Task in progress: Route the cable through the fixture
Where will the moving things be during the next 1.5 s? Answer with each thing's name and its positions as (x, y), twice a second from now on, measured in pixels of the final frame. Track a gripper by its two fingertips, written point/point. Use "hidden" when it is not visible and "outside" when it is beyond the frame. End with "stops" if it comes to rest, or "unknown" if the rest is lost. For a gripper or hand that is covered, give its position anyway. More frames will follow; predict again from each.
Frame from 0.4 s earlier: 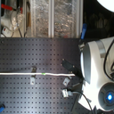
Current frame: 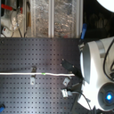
robot's right gripper: (83, 76)/(83, 75) (74, 76)/(75, 74) (68, 75)/(69, 74) (64, 74)/(65, 73)

